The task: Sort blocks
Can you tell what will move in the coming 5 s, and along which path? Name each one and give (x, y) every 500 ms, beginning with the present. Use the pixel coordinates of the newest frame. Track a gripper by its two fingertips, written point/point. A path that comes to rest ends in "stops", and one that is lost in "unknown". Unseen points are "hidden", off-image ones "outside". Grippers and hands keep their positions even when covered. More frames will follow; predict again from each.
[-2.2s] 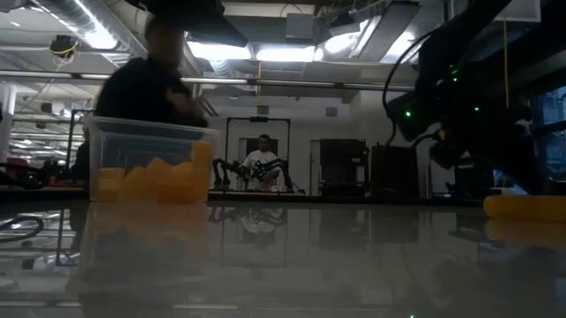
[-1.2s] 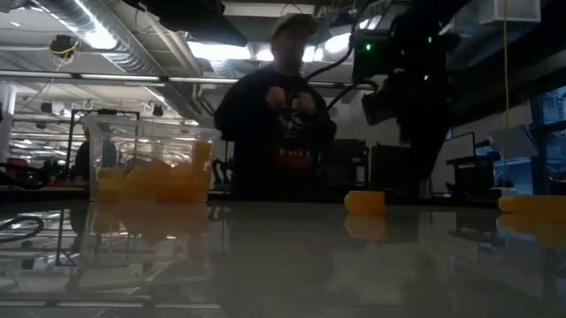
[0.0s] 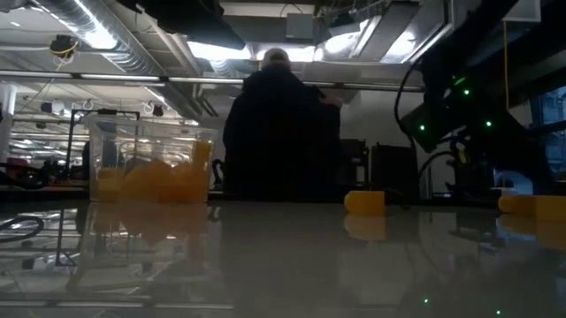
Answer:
small yellow block: (521, 205) (521, 205) (521, 205) (515, 203) (493, 204) (493, 204) (493, 204) (495, 204) (497, 204) (468, 203) (390, 202)
robot's right gripper: (561, 189)/(561, 189) outside (544, 188)/(544, 188) (523, 202)/(523, 202) (523, 186)/(523, 186) (504, 180)/(504, 180) (496, 185)/(496, 185) (495, 190)/(495, 190) (503, 198)/(503, 198) (474, 194)/(474, 194) (383, 187)/(383, 187)

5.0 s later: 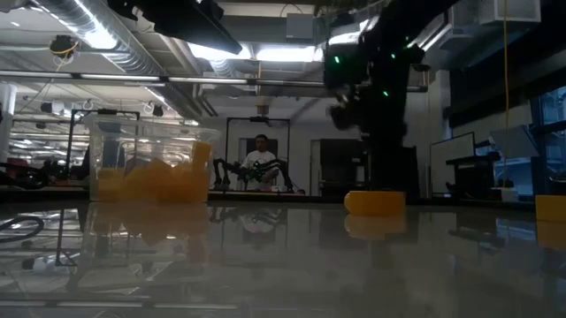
small yellow block: (364, 202) (364, 202) (364, 202) (364, 202) (364, 202) (364, 202) (359, 202) (347, 202) stops
large yellow block: (555, 208) (555, 208) (555, 208) (555, 208) (560, 209) (497, 209) (395, 206) (368, 205) stops
robot's left gripper: (239, 52)/(231, 50) (239, 52)/(231, 50) (239, 52)/(231, 50) (236, 56)/(228, 53) (237, 55)/(228, 53) (237, 55)/(228, 53) (237, 55)/(229, 53) (252, 39)/(248, 32) (304, 102)/(307, 93) (314, 161)/(321, 156) (328, 174)/(339, 165)
robot's right gripper: (383, 187)/(383, 187) (401, 150)/(401, 150) (506, 159)/(506, 159) outside outside (504, 204)/(504, 204) (401, 197)/(401, 197) (350, 138)/(350, 138) (377, 107)/(377, 107) (390, 107)/(390, 107) (388, 106)/(388, 106)

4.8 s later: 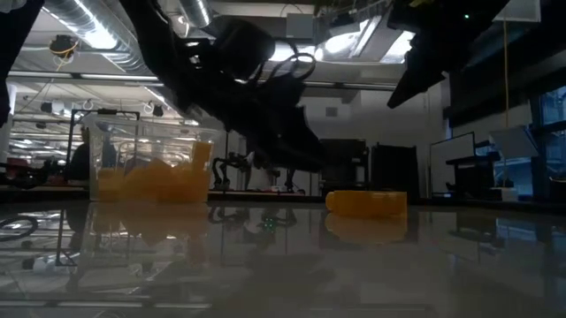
large yellow block: (368, 205) (368, 205) (368, 205) (369, 205) (375, 202) (389, 190) (404, 182) (394, 198) (372, 208) stops
robot's left gripper: (320, 168)/(327, 161) (331, 191)/(343, 182) (337, 204)/(346, 198) (350, 210)/(356, 207) (359, 206)/(359, 206) (370, 189)/(370, 189) (382, 166)/(382, 166) (380, 110)/(380, 110) (363, 153)/(366, 147) (340, 187)/(342, 183) (339, 202)/(336, 202)
robot's right gripper: (389, 107)/(389, 107) (388, 106)/(388, 106) (389, 107)/(389, 107) (389, 107)/(389, 107) (389, 107)/(389, 107) (389, 107)/(389, 107) (389, 107)/(389, 107) (390, 87)/(390, 87) stops

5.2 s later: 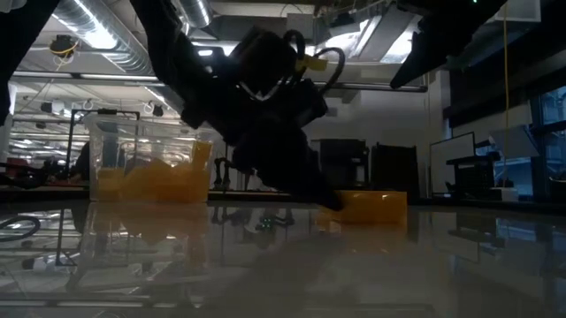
large yellow block: (372, 208) (383, 208) (394, 208) (397, 208) (399, 208) (400, 208) (400, 208) (401, 208) (407, 208) (416, 208) (416, 208)
robot's left gripper: (342, 206)/(338, 208) (354, 196)/(354, 197) (353, 198)/(354, 197) (361, 192)/(365, 187) (359, 195)/(364, 190) (358, 215)/(364, 212) (364, 219)/(366, 219) (371, 207)/(376, 207) (373, 200)/(380, 201) (412, 215)/(422, 217) (423, 167)/(423, 167)
robot's right gripper: (391, 87)/(391, 87) (391, 87)/(391, 87) (393, 104)/(393, 104) (403, 184)/(403, 184) (383, 203)/(383, 203) (372, 197)/(372, 197) (373, 198)/(373, 198) (371, 196)/(371, 196) (370, 196)/(370, 196) (369, 195)/(369, 195) (369, 153)/(369, 153)

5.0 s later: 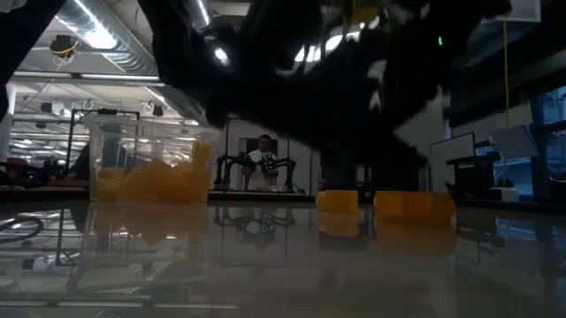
large yellow block: (416, 208) (416, 208) (417, 208) (417, 208) (427, 207) (432, 206) (434, 188) (434, 138) (380, 85) (254, 71) (172, 129)
robot's left gripper: (423, 167)/(423, 167) (387, 197)/(390, 198) (386, 186)/(386, 204) (384, 179)/(384, 198) (396, 181)/(396, 199) (397, 191)/(398, 202) (403, 194)/(403, 194) (417, 158)/(417, 158) (383, 78)/(383, 78) (251, 61)/(251, 61) (155, 97)/(156, 97)
robot's right gripper: (369, 153)/(369, 153) (365, 102)/(365, 102) (366, 104)/(366, 104) (366, 104)/(366, 104) (366, 104)/(366, 104) (365, 104)/(365, 104) (365, 103)/(365, 103) (365, 103)/(365, 103) (345, 34)/(345, 34) (364, 23)/(364, 23) (364, 24)/(364, 24)

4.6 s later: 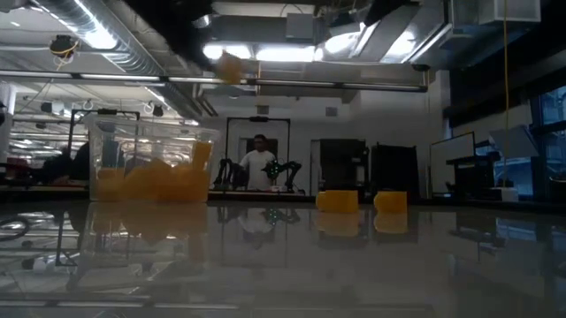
small yellow block: (337, 201) (337, 201) (337, 201) (337, 201) (337, 201) (337, 201) (337, 201) (339, 201) (304, 145) (258, 95) (184, 76)
large yellow block: (229, 68) (158, 144) (147, 170) stops
robot's left gripper: (224, 68)/(224, 68) (153, 101)/(155, 103) (201, 92)/(207, 93) (284, 74)/(282, 68) (326, 158)/(323, 161) (336, 171)/(337, 180) (340, 190)/(341, 197) (342, 205)/(344, 212) (339, 184)/(340, 185) (269, 93)/(269, 94) (178, 84)/(181, 87)
robot's right gripper: (365, 25)/(365, 25) (363, 23)/(363, 23) (361, 30)/(361, 30) (352, 49)/(352, 49) (353, 50)/(353, 50) (353, 50)/(353, 50) (353, 50)/(353, 50) (352, 54)/(352, 54) (360, 60)/(360, 60) (389, 117)/(389, 117) (392, 162)/(392, 162)

